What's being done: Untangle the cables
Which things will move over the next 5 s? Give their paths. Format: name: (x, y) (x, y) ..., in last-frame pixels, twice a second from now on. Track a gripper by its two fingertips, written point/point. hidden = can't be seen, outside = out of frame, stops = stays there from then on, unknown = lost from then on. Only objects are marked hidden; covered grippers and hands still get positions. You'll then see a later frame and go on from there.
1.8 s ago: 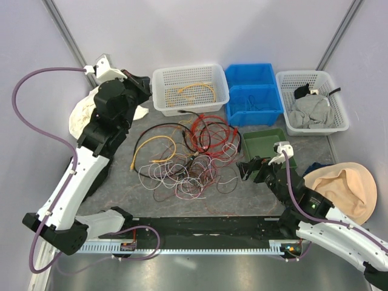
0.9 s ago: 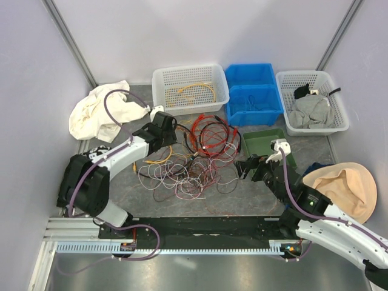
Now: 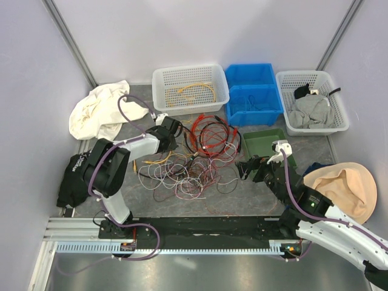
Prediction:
yellow ethernet cable: (153, 154) (148, 130) (169, 103) (187, 90) (192, 92) stops
long black cable: (166, 150) (166, 150) (166, 150) (166, 150) (166, 150) (166, 150) (166, 150) (165, 150) (158, 149) stops
thin white wire: (183, 172) (183, 172) (183, 172) (183, 172) (183, 172) (183, 172) (183, 172) (182, 174) (169, 178) stops
thin brown wire: (197, 180) (197, 180) (197, 180) (197, 180) (197, 180) (197, 180) (197, 180) (195, 181) (175, 184) stops
thin red wire: (200, 154) (200, 154) (200, 154) (200, 154) (200, 154) (200, 154) (200, 154) (199, 154) (190, 157) stops
robot's left gripper: (170, 147)/(171, 147) (163, 121)/(163, 121) (174, 68)/(174, 68) (200, 56)/(200, 56) (184, 65)/(205, 63) (184, 131)/(203, 130) (197, 157)/(216, 160) (187, 170)/(197, 170) (158, 177)/(167, 174) (152, 177)/(166, 171) (152, 178)/(167, 172)
robot's right gripper: (236, 161)/(255, 159) (236, 161)/(255, 159) (237, 160)/(256, 158) (237, 157)/(257, 156) (237, 156)/(258, 155) (238, 156)/(258, 154) (243, 160)/(262, 160) (247, 155)/(267, 156) (223, 150)/(244, 151) (209, 137)/(227, 137) (213, 134)/(224, 133)

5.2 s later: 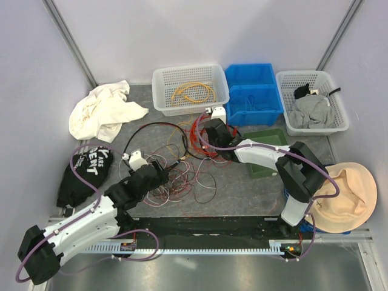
thin red wire: (190, 157) (190, 157) (190, 157) (190, 157) (189, 154) (189, 155) (186, 161) (182, 171) (181, 177) (183, 181) (184, 182)
robot's left gripper: (152, 178)/(167, 172) (152, 172)/(166, 165) (155, 175)/(169, 169) (156, 179)/(169, 173) (154, 167)/(168, 160) (154, 154)/(164, 154) (158, 156)/(171, 153) (142, 165)/(158, 154) (151, 152)/(170, 143) (208, 125)/(220, 131) (207, 139)/(216, 147)
robot's right gripper: (214, 133)/(215, 132) (192, 122)/(205, 118) (209, 140)/(224, 135) (217, 134)/(218, 134) (186, 124)/(186, 124) (191, 130)/(191, 130) (172, 153)/(172, 153) (184, 178)/(198, 167) (210, 162)/(232, 154) (219, 162)/(242, 156) (232, 154)/(255, 151)

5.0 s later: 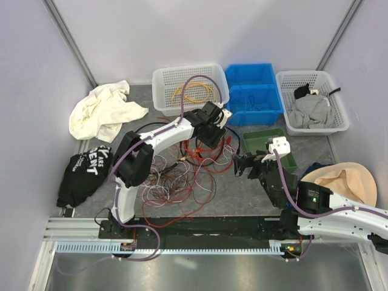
red ethernet cable: (204, 138) (204, 138) (204, 138) (201, 124) (199, 134) (199, 148) (199, 143) (199, 138) (200, 138) (205, 149) (208, 147)
red ethernet cable: (207, 142) (207, 142) (207, 142) (201, 135) stops
thin red wire: (184, 182) (184, 182) (184, 182) (190, 168) (188, 175) (188, 179) stops
robot's left gripper: (206, 140)/(216, 148) (203, 145)/(212, 153) (205, 145)/(206, 146) (192, 116)/(192, 117) (189, 136)/(189, 136) (190, 145)/(191, 146) (195, 145)/(195, 146) (197, 132)/(197, 133) (197, 138)/(198, 138) (201, 149)/(201, 149) (197, 148)/(199, 150)
robot's right gripper: (233, 154)/(256, 151) (236, 155)/(258, 153) (237, 156)/(259, 153) (235, 153)/(256, 150) (220, 153)/(240, 148) (217, 152)/(238, 147) (211, 149)/(233, 143) (208, 150)/(230, 142) (212, 149)/(234, 139) (201, 135)/(224, 125) (226, 120)/(226, 120)

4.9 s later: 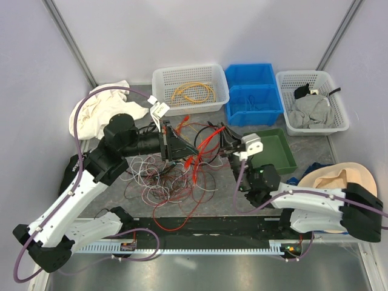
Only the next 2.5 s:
red ethernet cable: (206, 149) (220, 139) (235, 134) (250, 140) (262, 147) (263, 155)
robot's left gripper: (198, 150)/(199, 151) (181, 138)/(196, 141) (164, 150)/(181, 147) (163, 157)/(179, 152) (165, 160)/(180, 154) (165, 161)/(181, 154)
robot's right gripper: (221, 122)/(222, 122) (238, 110)/(238, 110) (268, 129)/(268, 129) (280, 143)/(280, 143) (274, 139)/(292, 151) (253, 131)/(270, 138)

